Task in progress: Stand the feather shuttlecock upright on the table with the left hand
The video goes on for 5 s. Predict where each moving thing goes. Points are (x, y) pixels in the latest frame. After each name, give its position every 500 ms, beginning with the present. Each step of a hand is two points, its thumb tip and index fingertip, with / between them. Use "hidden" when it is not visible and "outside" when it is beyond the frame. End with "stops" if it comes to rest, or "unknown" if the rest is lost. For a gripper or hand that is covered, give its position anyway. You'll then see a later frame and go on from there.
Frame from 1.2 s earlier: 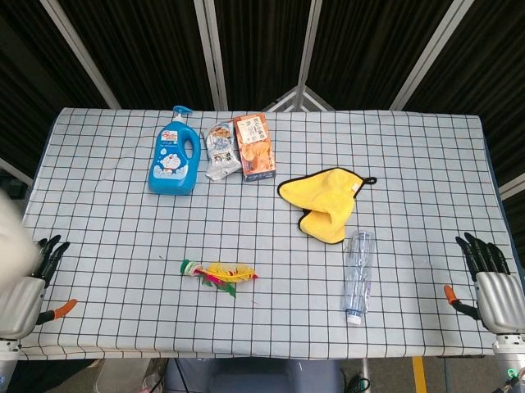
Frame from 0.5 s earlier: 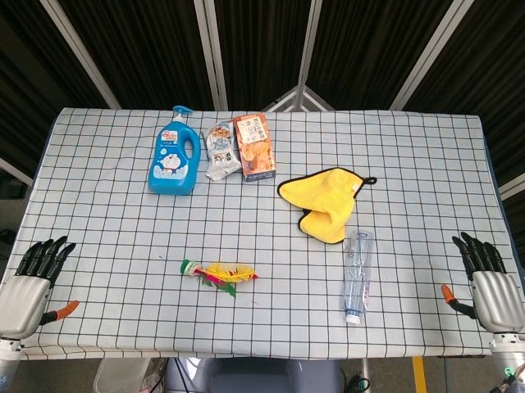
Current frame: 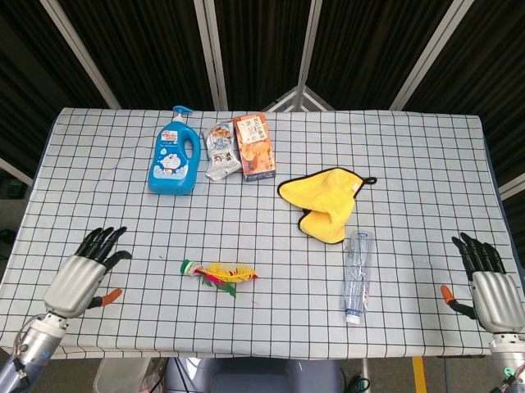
colorful feather shuttlecock: (217, 275) (217, 275) (217, 275) (217, 275) (217, 275) (215, 276) (208, 273) (199, 258) (182, 259) (174, 260) (170, 251)
left robot hand: (121, 290)/(131, 257) (185, 282)/(190, 269) (209, 286)/(213, 277) (213, 285)/(215, 280) (211, 282)/(212, 278) (211, 280)/(212, 276) (202, 267)/(203, 263) (188, 259)/(188, 253) (173, 257)/(174, 253) (165, 257)/(167, 254) (158, 270)/(160, 251)

